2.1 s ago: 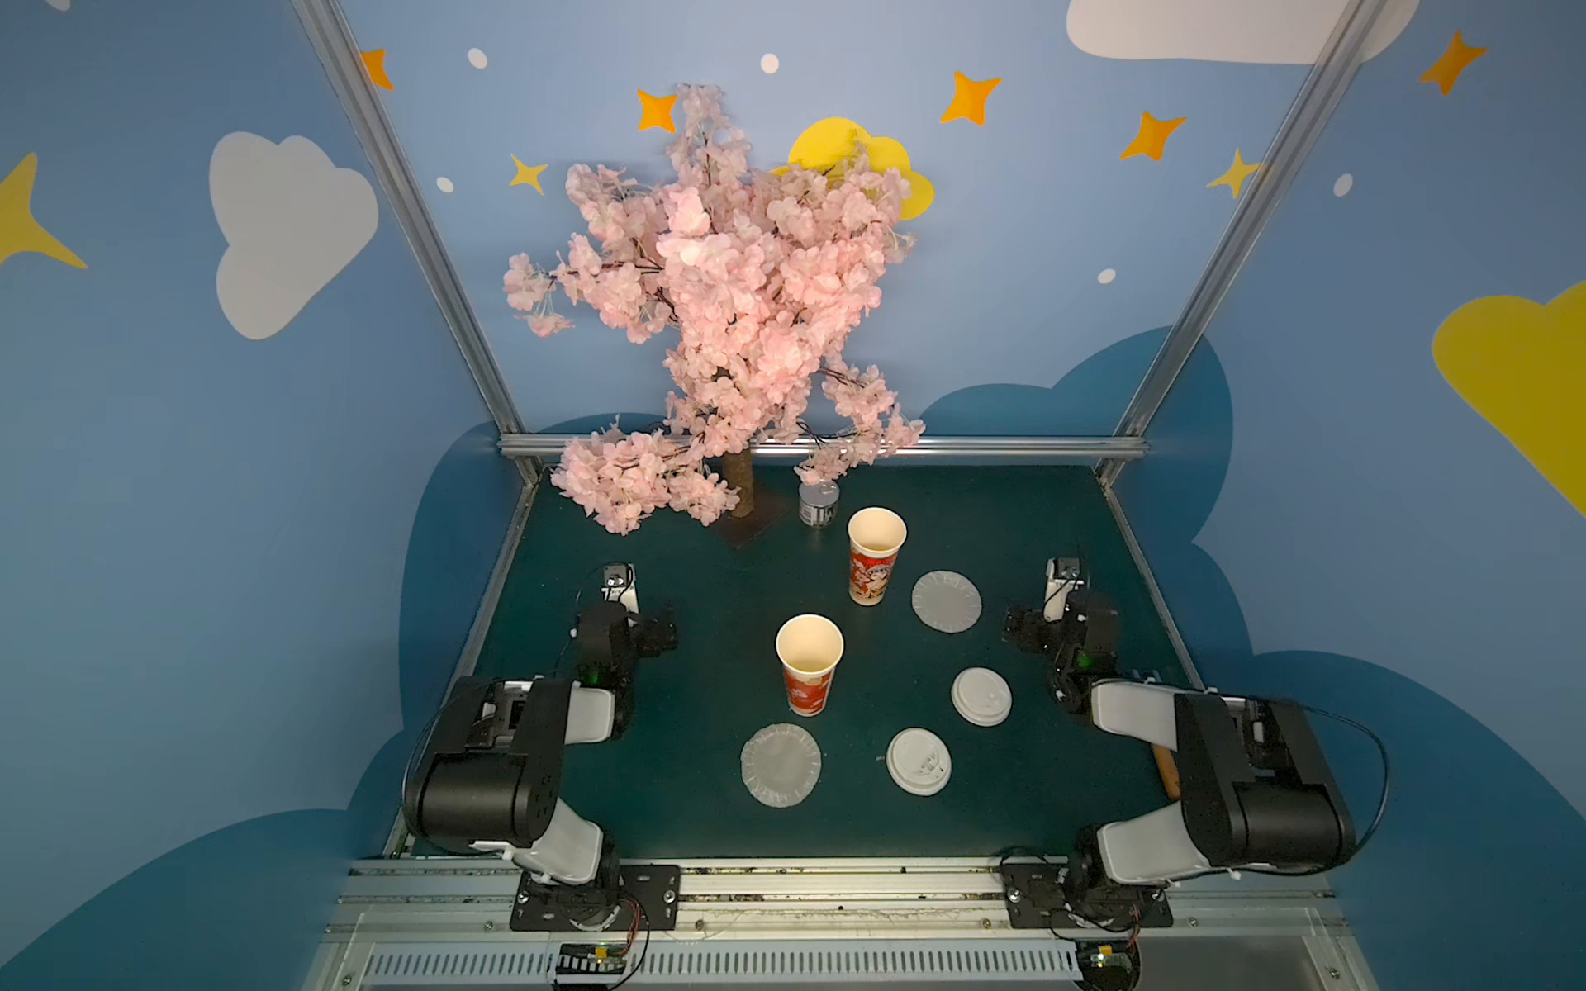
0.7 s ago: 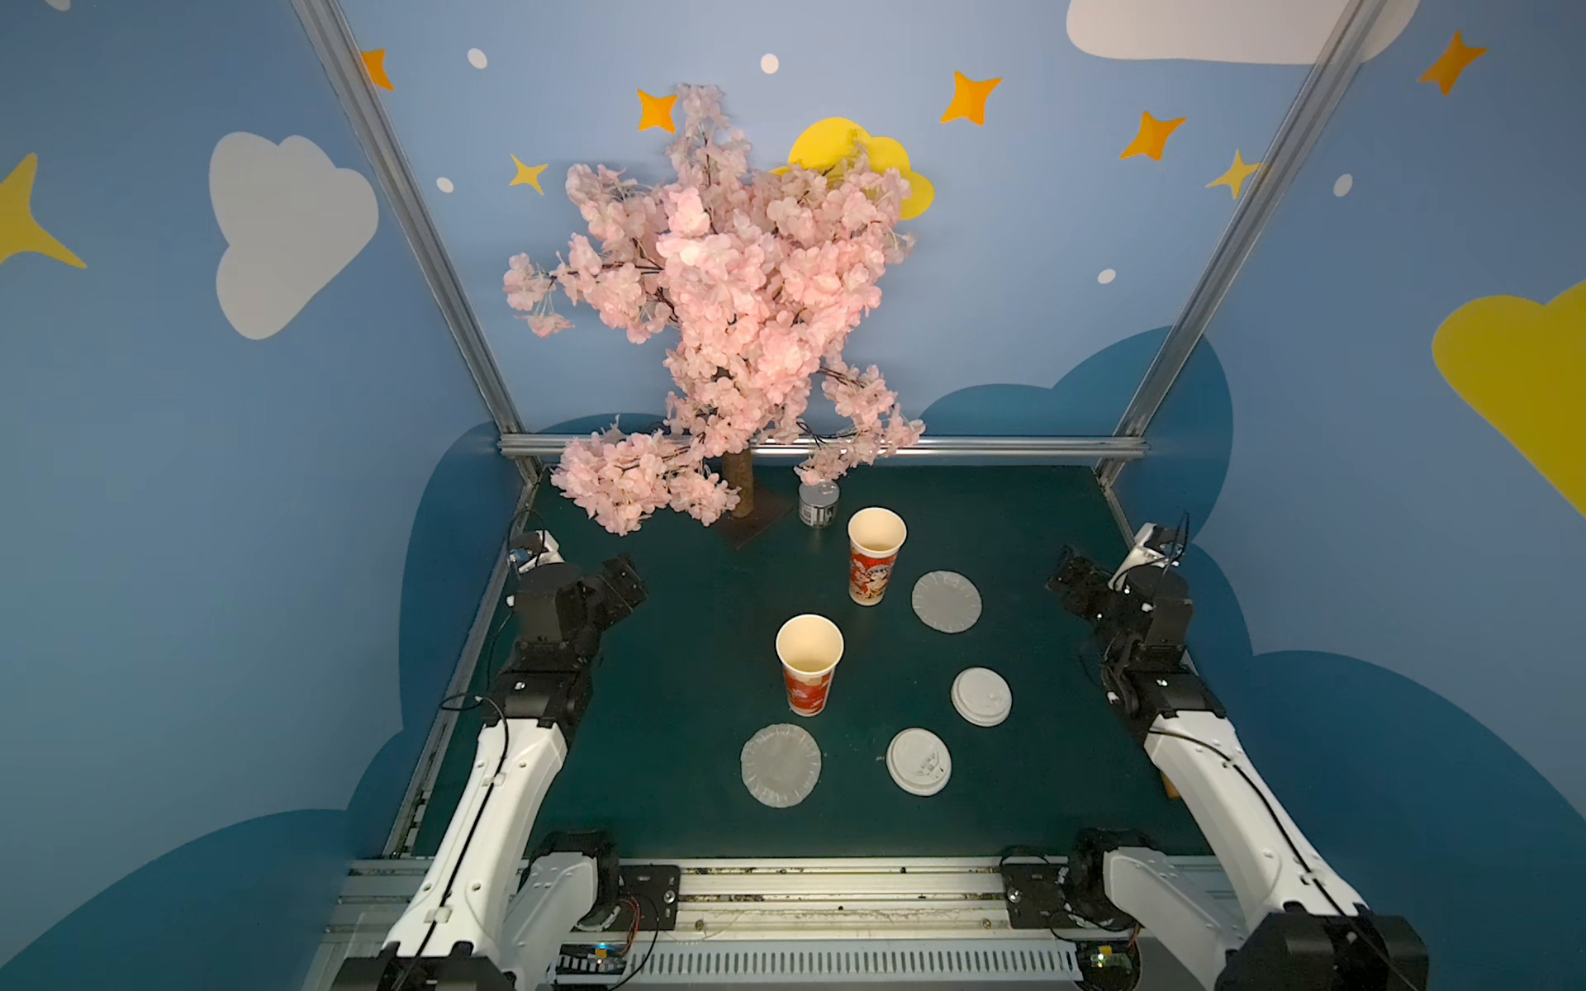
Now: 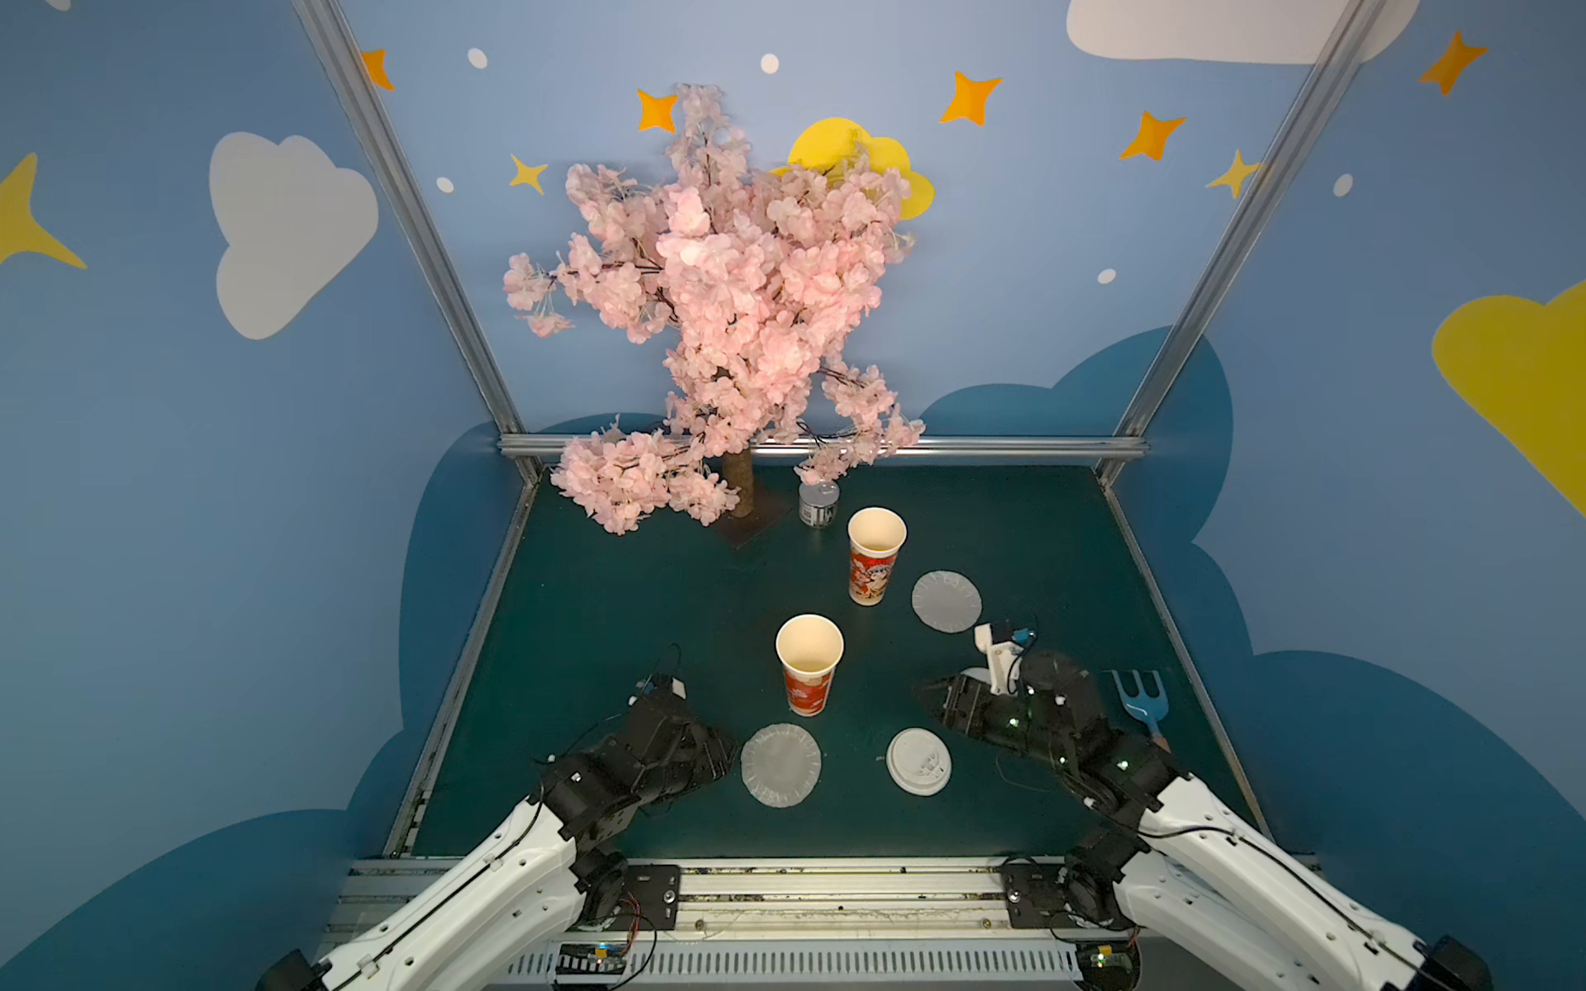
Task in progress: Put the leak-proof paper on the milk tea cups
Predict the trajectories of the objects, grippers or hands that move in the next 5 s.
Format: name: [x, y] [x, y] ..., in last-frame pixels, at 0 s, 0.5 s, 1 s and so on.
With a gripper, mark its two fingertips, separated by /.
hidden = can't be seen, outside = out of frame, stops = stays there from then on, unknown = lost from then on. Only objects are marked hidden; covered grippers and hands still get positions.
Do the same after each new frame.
translucent round leak-proof paper: [781, 763] [781, 763] [781, 763] [781, 763] [780, 754] [790, 722] [799, 688] [805, 659] [808, 642] stops
left gripper: [734, 763]/[729, 738] [744, 771]/[744, 751] [746, 772]/[746, 755] [748, 773]/[748, 760] [724, 751]/[720, 732] [729, 724]/[723, 704] [746, 707]/[741, 689] [754, 696]/[749, 678] [757, 690]/[752, 673] stops
right gripper: [917, 706]/[922, 681] [833, 763]/[835, 741] [819, 764]/[821, 749] [811, 765]/[814, 755] [801, 749]/[801, 744] [809, 718]/[809, 713] [823, 684]/[823, 679] [834, 656]/[834, 651] [841, 642]/[841, 637] stops

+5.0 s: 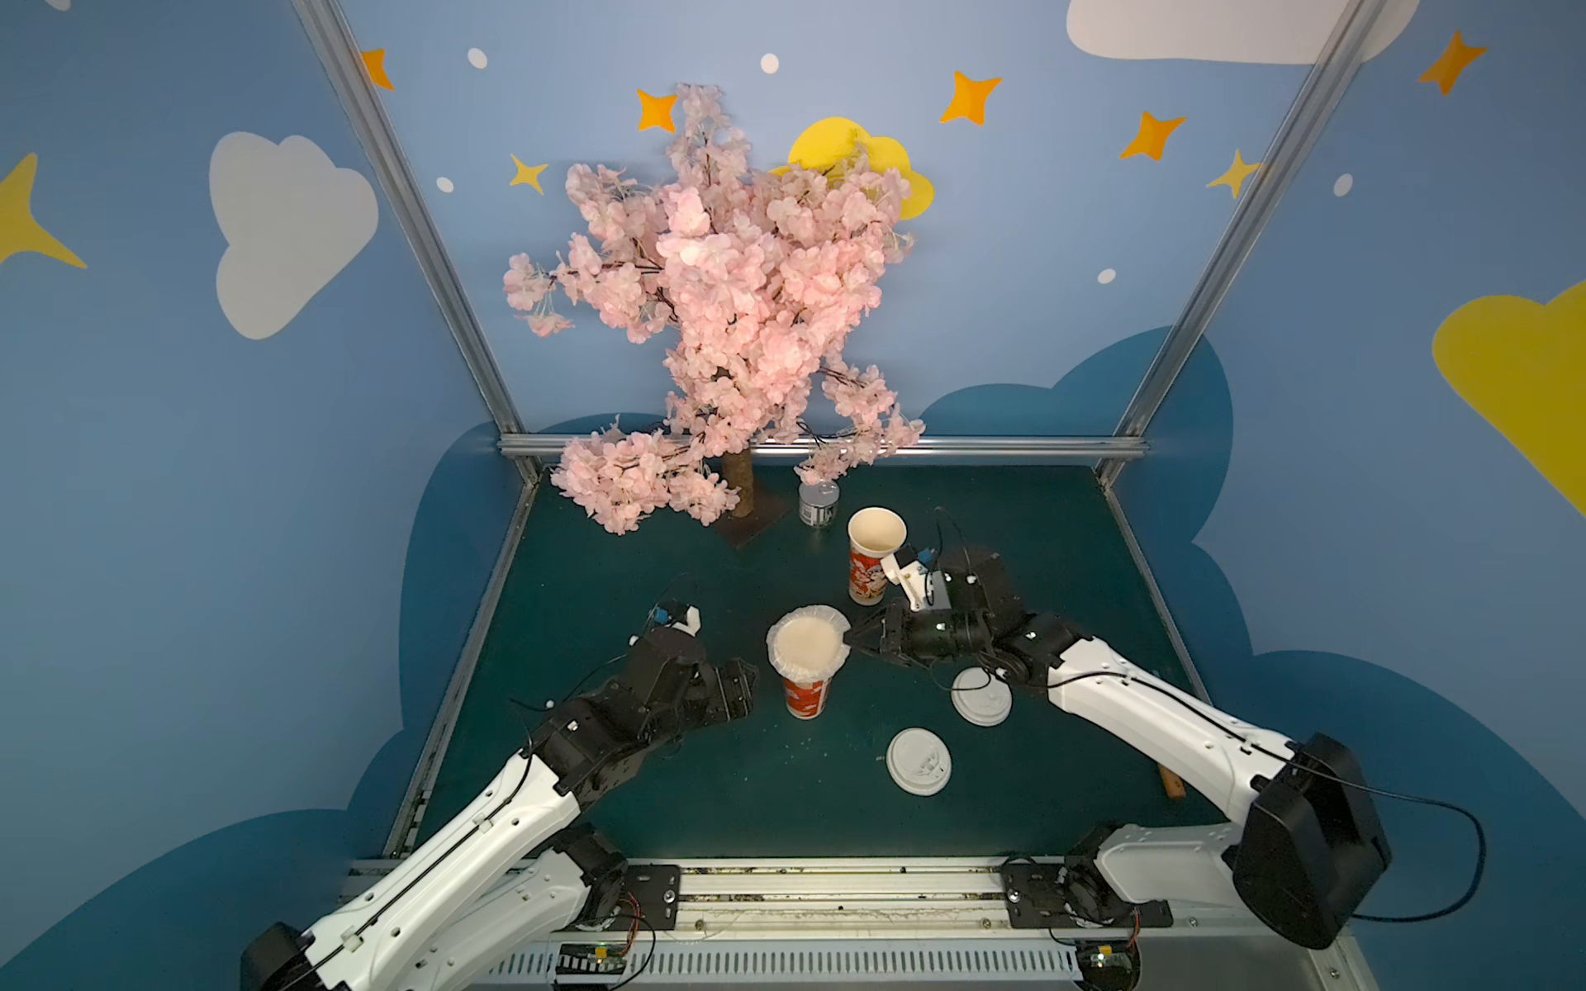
white plastic cup lid: [917, 761] [917, 761] [917, 761] [917, 761] [917, 761] [917, 761] [917, 761] [917, 761] [919, 761] [910, 713] [884, 654]
left gripper: [763, 684]/[758, 669] [766, 680]/[761, 666] [771, 667]/[766, 645] [769, 651]/[762, 630] [765, 642]/[757, 625] [767, 645]/[760, 628] [768, 647]/[761, 629] [768, 647]/[761, 629] [768, 647]/[761, 629] [767, 643]/[759, 625] [760, 637]/[753, 619]
right gripper: [840, 642]/[842, 634] [844, 645]/[849, 633] [873, 655]/[876, 639] [905, 718]/[911, 689] [919, 784]/[927, 742] [907, 784]/[917, 741] [900, 783]/[912, 739] [902, 785]/[915, 741] [904, 785]/[918, 741] [897, 740]/[909, 693] [873, 685]/[884, 635]

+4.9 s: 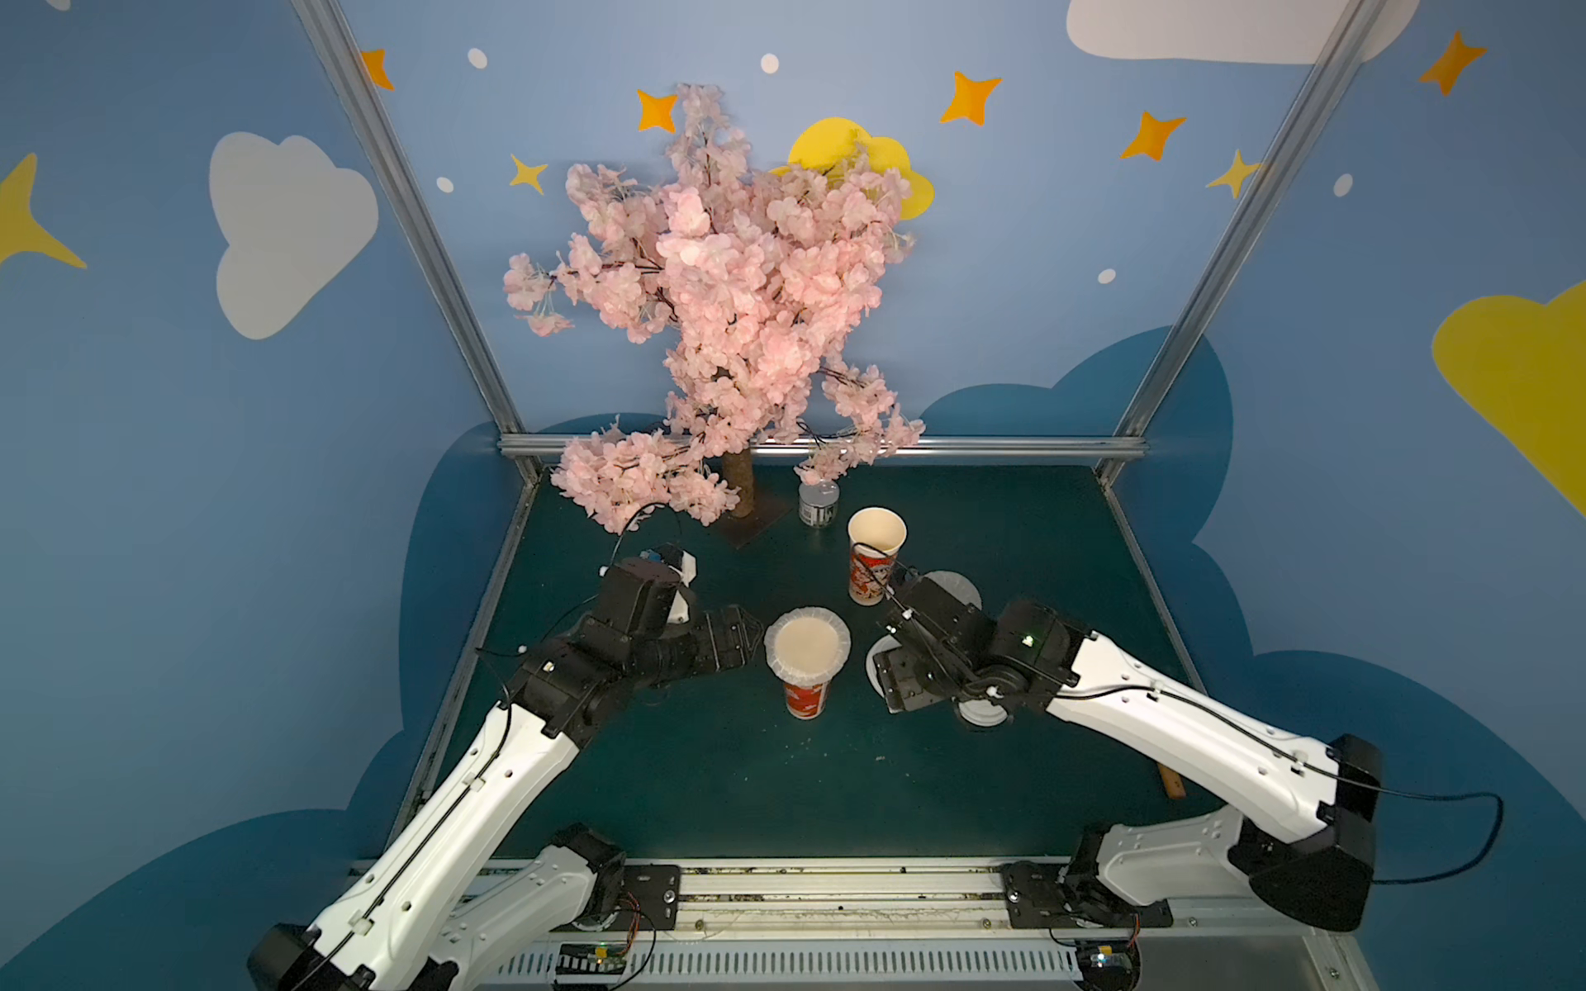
white plastic cup lid: [900, 669] [840, 614] [810, 634] [809, 640] stops
right gripper: [887, 699]/[900, 649] [833, 649]/[842, 597] [793, 654]/[815, 609] [789, 659]/[820, 617] [786, 664]/[825, 624] stops

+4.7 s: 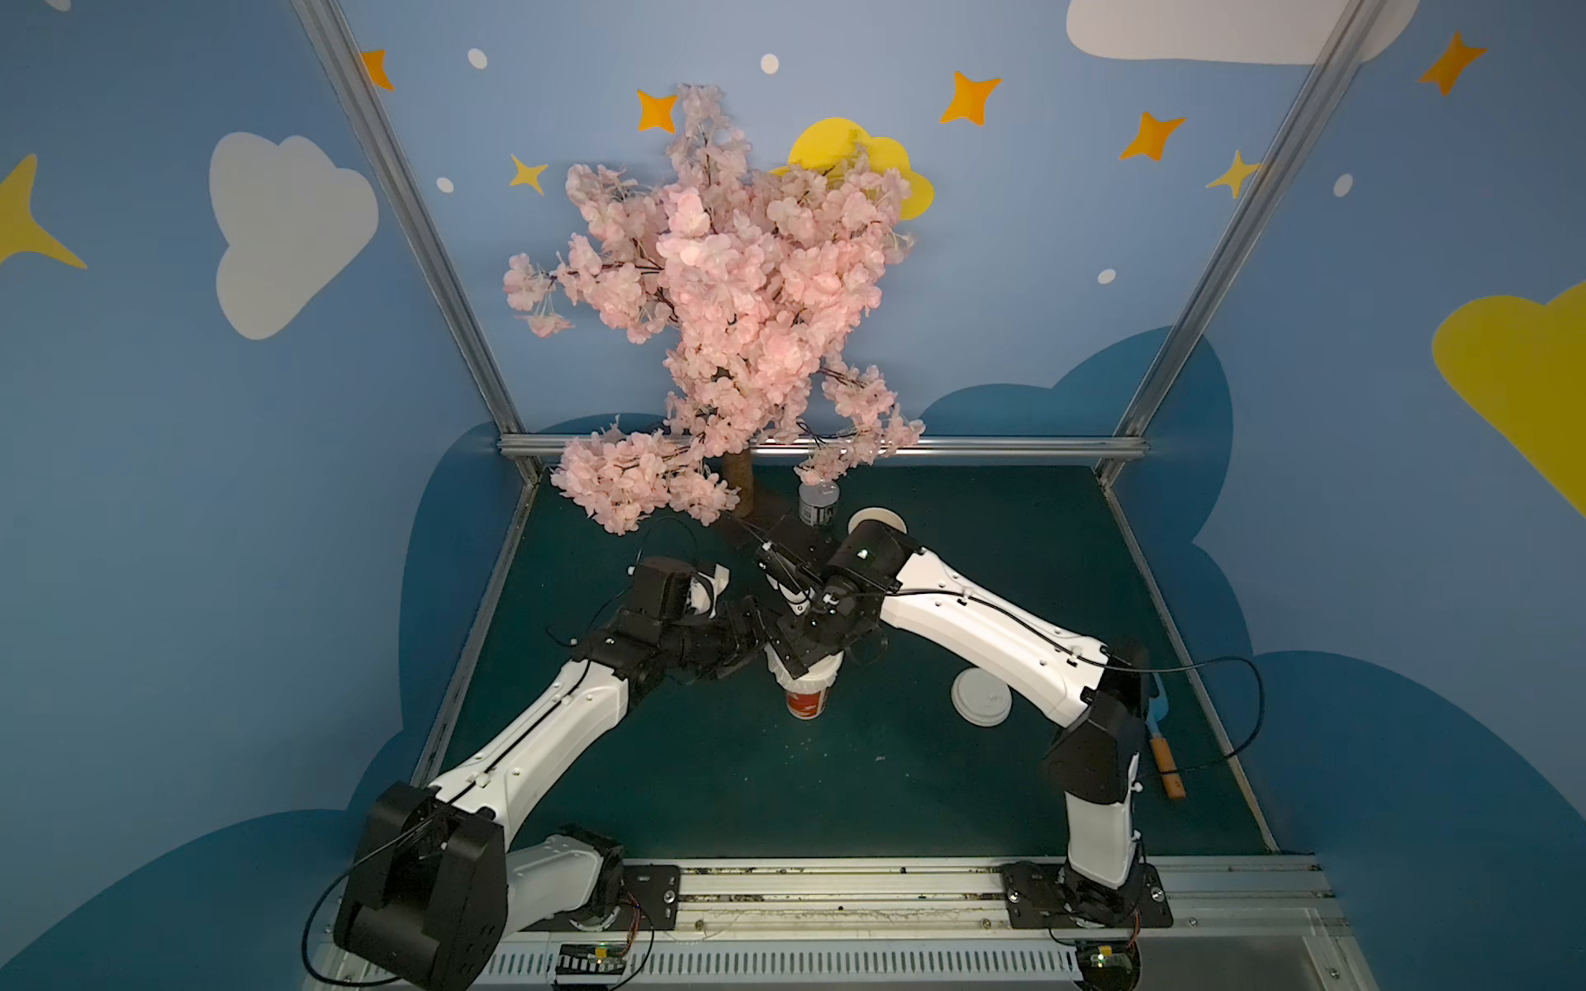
right gripper: [788, 669]/[825, 629] [790, 671]/[825, 632] [796, 676]/[810, 644] [800, 661]/[809, 644] [803, 658]/[807, 650] [804, 662]/[807, 655] [805, 660]/[808, 653] [805, 658]/[808, 650] [808, 655]/[810, 648] [805, 662]/[808, 655] [799, 676]/[802, 668]

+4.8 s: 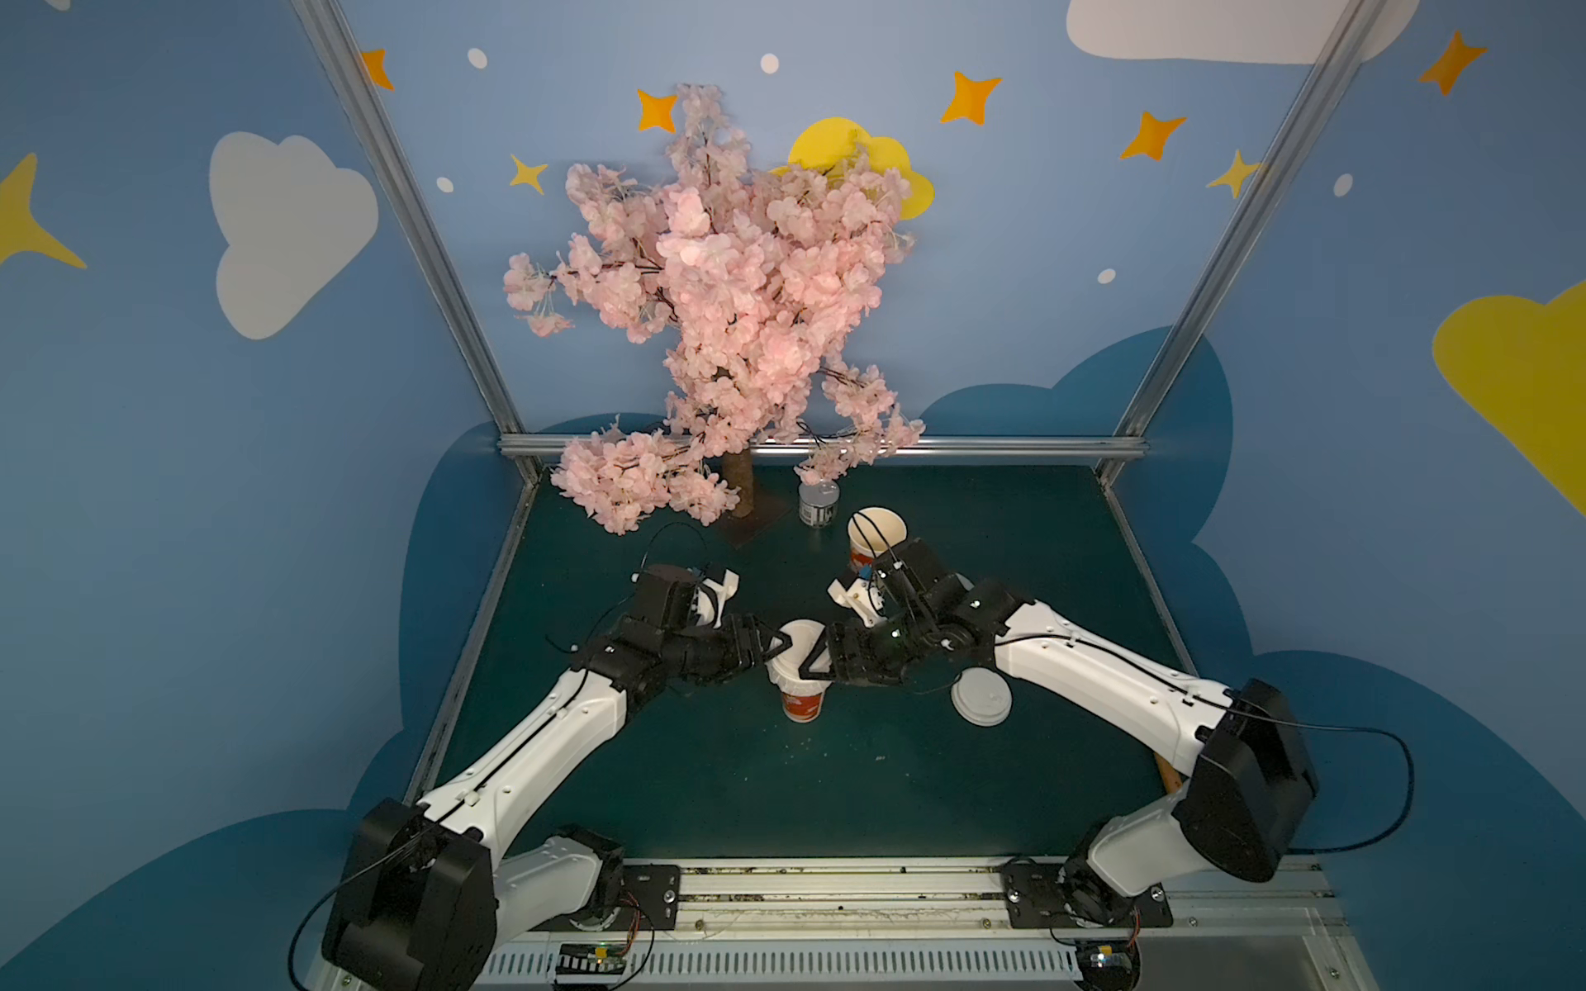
right gripper: [798, 674]/[800, 666] [802, 679]/[804, 671] [805, 684]/[808, 676] [809, 671]/[812, 664] [805, 654]/[808, 649] [807, 654]/[810, 649] [809, 654]/[811, 649] [812, 653]/[815, 647] [820, 646]/[823, 639] stops

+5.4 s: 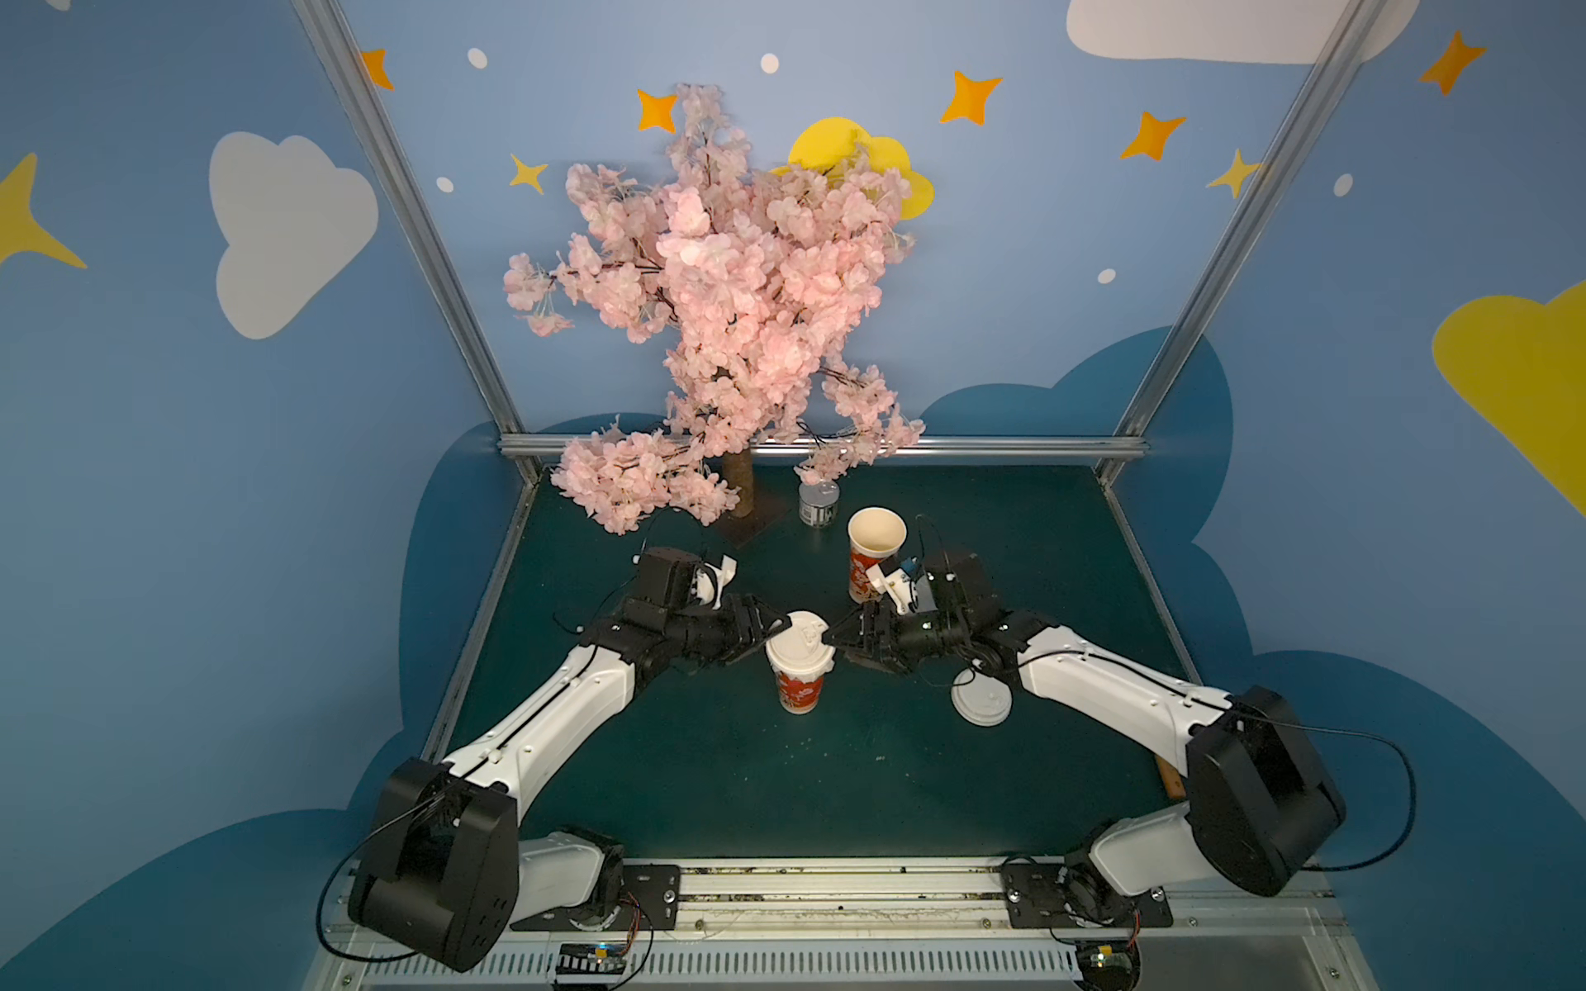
translucent round leak-proof paper: [947, 600] [947, 600] [947, 600] [947, 600] [947, 600] [944, 599] [941, 598] [944, 597] [953, 586] [946, 559] [922, 525]
left gripper: [793, 624]/[788, 617] [793, 624]/[788, 617] [796, 607]/[790, 597] [792, 590]/[787, 580] [806, 587]/[804, 577] [809, 580]/[806, 570] stops
right gripper: [820, 642]/[823, 634] [820, 640]/[823, 632] [828, 624]/[830, 614] [908, 616]/[913, 595] [980, 628]/[984, 614] [974, 618]/[977, 607] [970, 612]/[973, 604] [973, 605]/[973, 600] [980, 585]/[980, 580] [975, 554]/[975, 549] [954, 520]/[954, 515]

